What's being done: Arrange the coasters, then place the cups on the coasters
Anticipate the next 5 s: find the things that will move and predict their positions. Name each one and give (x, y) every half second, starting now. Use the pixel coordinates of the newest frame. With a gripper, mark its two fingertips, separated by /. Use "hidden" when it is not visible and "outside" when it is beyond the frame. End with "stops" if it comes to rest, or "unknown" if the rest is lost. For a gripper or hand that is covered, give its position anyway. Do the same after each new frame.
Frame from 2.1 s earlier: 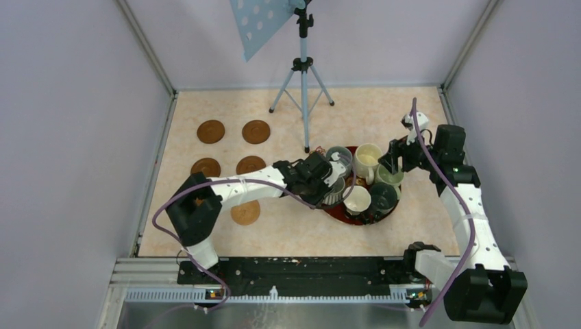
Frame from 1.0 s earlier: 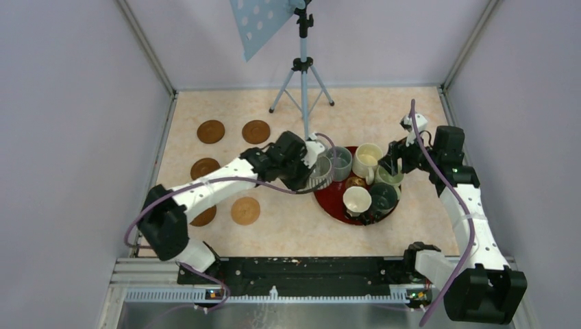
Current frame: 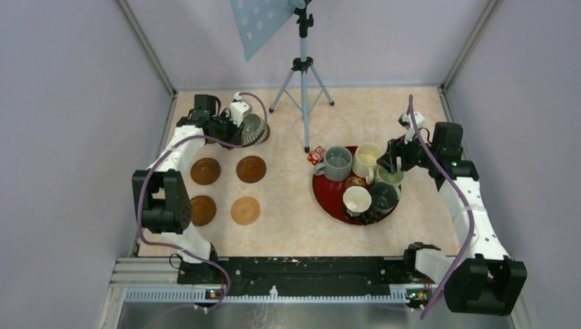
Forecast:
robot's left gripper: (239, 141)/(241, 143) (241, 133)/(243, 136) (242, 134)/(244, 136) (242, 135)/(244, 137) (241, 131)/(248, 137) (225, 120)/(238, 130) (217, 131)/(234, 147) (228, 149)/(242, 169) (283, 164)/(290, 186) (315, 158)/(320, 176) (324, 171)/(326, 179)

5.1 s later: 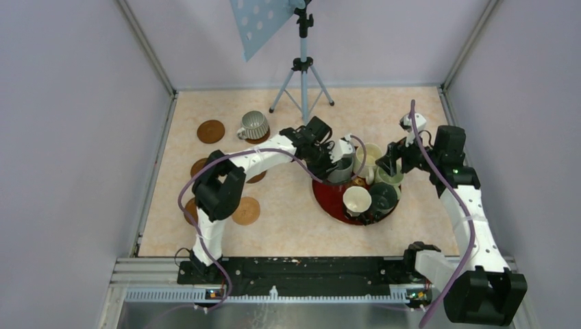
smooth grey-green mug: (340, 167) (340, 167) (340, 166) (339, 168) (336, 169) (334, 170) (334, 173) (335, 170) (334, 166) (306, 155) (262, 139)
robot's left gripper: (325, 172)/(327, 180) (322, 177)/(325, 185) (321, 177)/(323, 180) (319, 176)/(321, 180) (317, 179)/(318, 182) (317, 178)/(319, 182) (317, 174)/(321, 181) (320, 174)/(321, 177) (320, 169)/(322, 172) (305, 166)/(307, 169) (249, 148)/(252, 151)

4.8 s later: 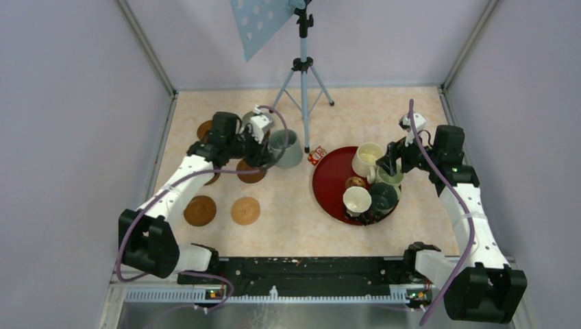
smooth grey-green mug: (285, 148) (222, 125) (200, 121) (201, 120) (202, 120) (204, 122) stops
robot's left gripper: (272, 156)/(274, 159) (208, 132)/(211, 134) (190, 131)/(193, 133) (191, 128)/(193, 130) (191, 127)/(194, 130) (194, 129)/(197, 131) (196, 131)/(198, 133) (196, 130)/(200, 134) (191, 126)/(201, 135) (193, 133)/(205, 144) (261, 141)/(271, 159)

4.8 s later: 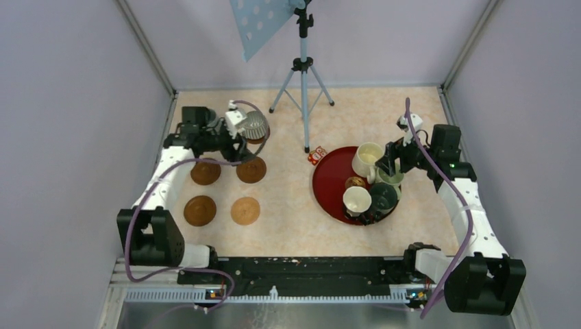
cream yellow mug: (368, 161) (368, 161) (368, 161) (368, 161) (368, 161) (366, 160) (363, 160) (359, 158) (357, 158) (356, 158) (342, 154)
robot's left gripper: (245, 141)/(254, 156) (308, 152)/(321, 170) (338, 148)/(358, 163) (348, 157)/(369, 171) (355, 163)/(375, 177) (345, 164)/(367, 177) (339, 162)/(359, 176) (337, 157)/(354, 168) (338, 163)/(348, 173) (343, 163)/(346, 167) (339, 167)/(342, 170)
robot's right gripper: (377, 162)/(392, 153) (379, 162)/(395, 153) (382, 161)/(399, 152) (397, 150)/(421, 147) (407, 146)/(432, 146) (407, 146)/(432, 146) (406, 146)/(431, 146) stops

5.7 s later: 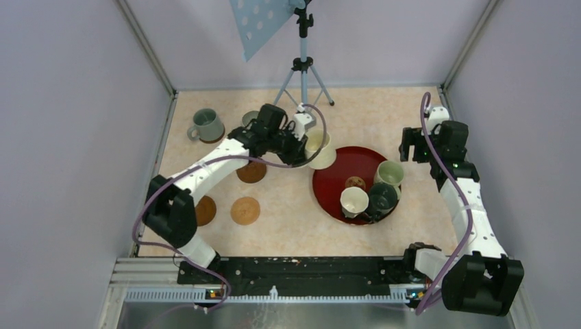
cream yellow mug: (319, 148) (241, 141) (198, 153) (201, 162) stops
robot's left gripper: (305, 158)/(307, 161) (227, 151)/(230, 153) (190, 171)/(193, 172) (191, 175)/(194, 176) (192, 177)/(195, 179) (192, 176)/(195, 178) (184, 171)/(197, 179) (171, 151)/(191, 163) (232, 142)/(247, 161) (297, 169)/(305, 191) (307, 164)/(315, 186)
robot's right gripper: (401, 147)/(426, 145) (400, 148)/(424, 146) (399, 148)/(423, 146) (399, 148)/(423, 146) (399, 148)/(423, 146) (399, 149)/(423, 146) (399, 149)/(423, 146) (398, 149)/(421, 146) (396, 149)/(419, 146) (395, 150)/(418, 146) (394, 166)/(414, 159)

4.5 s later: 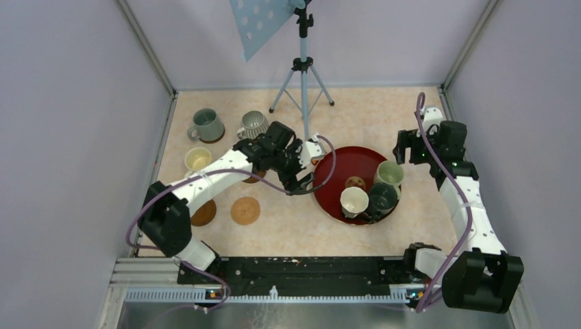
robot's left gripper: (297, 169)/(305, 191) (307, 164)/(315, 186) (325, 192)/(333, 215) (329, 186)/(338, 208) (322, 176)/(335, 194) (314, 174)/(327, 192) (287, 154)/(302, 168) (285, 156)/(301, 170) stops
robot's right gripper: (395, 150)/(418, 146) (394, 166)/(414, 159) (392, 163)/(411, 157) (391, 162)/(410, 155) (385, 166)/(402, 156) (377, 181)/(388, 166) (359, 210)/(362, 186) (360, 214)/(363, 190) (357, 211)/(360, 187) (353, 207)/(358, 184) (350, 205)/(358, 183)

